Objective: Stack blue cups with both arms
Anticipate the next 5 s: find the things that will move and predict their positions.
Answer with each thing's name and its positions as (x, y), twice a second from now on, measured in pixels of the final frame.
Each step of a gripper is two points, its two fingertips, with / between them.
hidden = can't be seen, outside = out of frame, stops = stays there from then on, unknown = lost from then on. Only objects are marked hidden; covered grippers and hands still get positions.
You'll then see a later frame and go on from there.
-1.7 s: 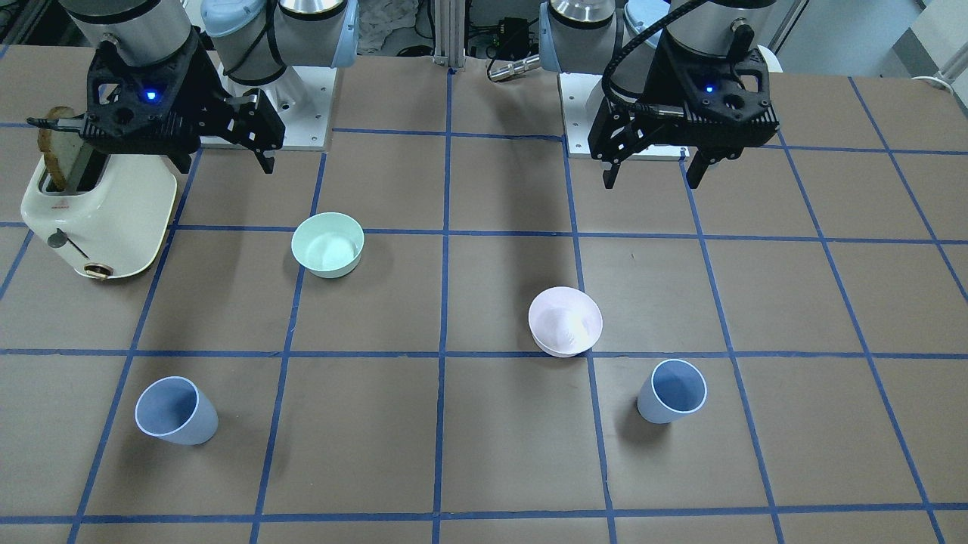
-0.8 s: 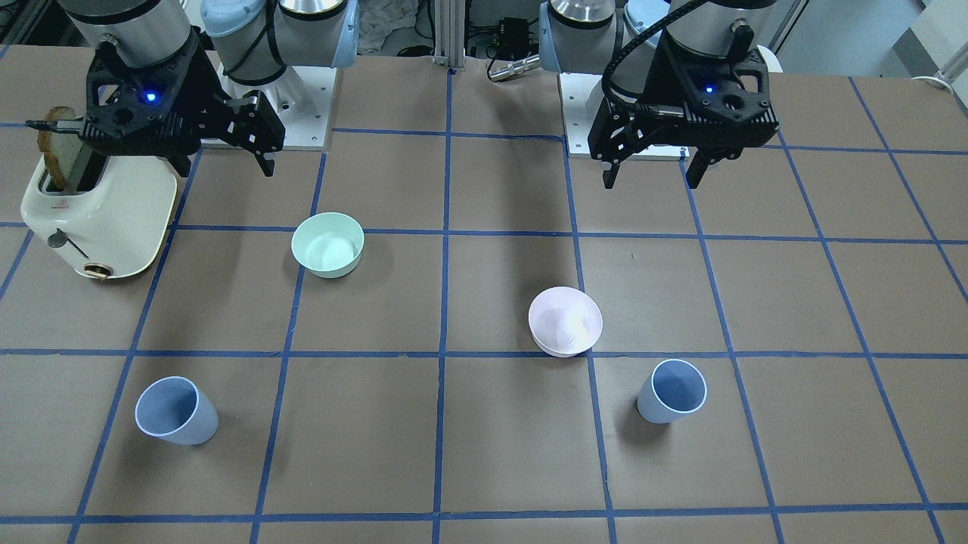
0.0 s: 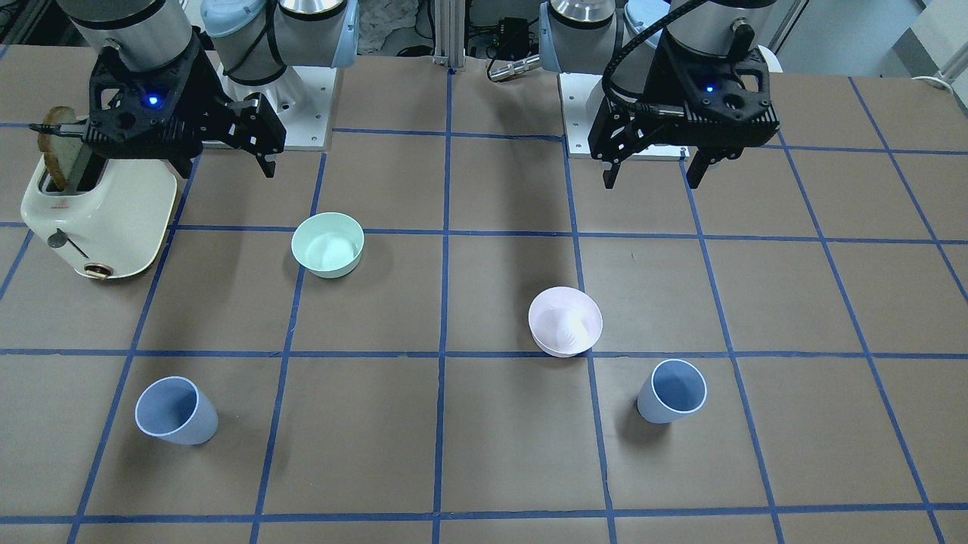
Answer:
blue cup: (672, 391) (672, 391) (672, 391) (672, 391) (672, 391) (672, 391) (672, 391) (656, 394) (626, 399) (571, 385) (494, 351)
robot's left gripper: (683, 182)/(608, 182) (683, 182)/(608, 182) (688, 187)/(613, 188) (699, 237)/(626, 240) (702, 358)/(633, 353) (691, 393)/(629, 385) (679, 389)/(621, 382) (660, 390)/(644, 388) (633, 396)/(630, 396) (520, 391)/(517, 392) (417, 323)/(414, 323)
robot's right gripper: (269, 173)/(193, 174) (269, 176)/(192, 176) (269, 176)/(192, 177) (263, 197)/(187, 197) (202, 297)/(129, 291) (154, 369)/(82, 363) (154, 413)/(82, 411) (170, 420)/(101, 420) (168, 415)/(118, 415) (146, 401)/(143, 401) (132, 392)/(130, 392)

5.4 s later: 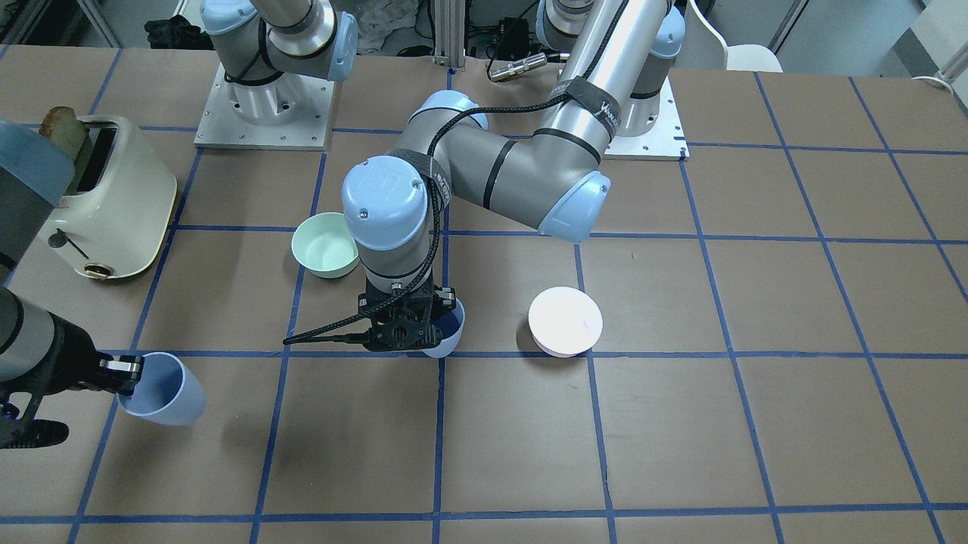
blue cup: (162, 388) (163, 383) (165, 377) (230, 339) (296, 311) (363, 307) (427, 302) (427, 304) (428, 314) (430, 322) (430, 322)
robot's left gripper: (412, 324)/(410, 324) (415, 334)/(404, 335) (503, 331)/(443, 335) (614, 271)/(541, 263) (659, 225)/(585, 219) (667, 209)/(595, 207) (678, 211)/(605, 210) (690, 208)/(617, 210) stops
robot's right gripper: (130, 387)/(127, 387) (132, 382)/(129, 382) (130, 375)/(127, 375) (162, 329)/(159, 329) (284, 300)/(281, 300) (372, 290)/(369, 290) (394, 293)/(391, 293) (395, 295)/(392, 295) (396, 299)/(392, 299) (417, 311)/(362, 311) (322, 281)/(250, 276)

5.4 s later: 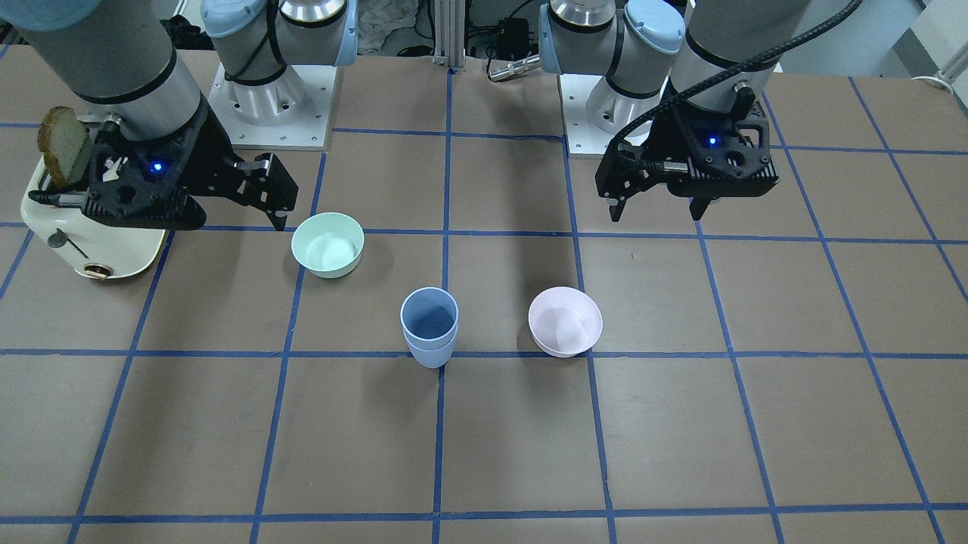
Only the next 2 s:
robot's right gripper: (281, 226)/(204, 223) (279, 203)/(204, 201) (278, 192)/(203, 189) (274, 192)/(199, 188) (270, 193)/(194, 189)

